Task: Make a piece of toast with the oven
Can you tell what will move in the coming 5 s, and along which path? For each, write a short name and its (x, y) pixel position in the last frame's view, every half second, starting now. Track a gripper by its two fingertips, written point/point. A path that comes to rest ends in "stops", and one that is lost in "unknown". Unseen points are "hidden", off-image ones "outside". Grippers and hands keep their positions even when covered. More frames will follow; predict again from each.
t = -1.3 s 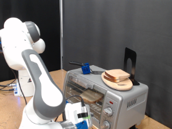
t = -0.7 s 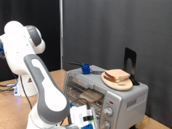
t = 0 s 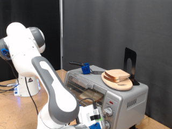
gripper: outside/(105, 120) outside/(106, 121) (108, 128)/(107, 126) (107, 126)/(107, 126) (107, 126)/(107, 126) (109, 124)/(109, 124) (107, 124)/(107, 124) outside (104, 128)/(104, 128) (104, 125)/(104, 125) (104, 125)/(104, 125)

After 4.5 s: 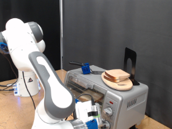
gripper: (104, 125)/(104, 125) (104, 125)/(104, 125) outside/(105, 120) outside/(104, 116) outside/(104, 117) (105, 126)/(105, 124) (105, 125)/(105, 125) (105, 125)/(105, 125) (105, 125)/(105, 125) (105, 125)/(105, 125) (106, 128)/(101, 119)

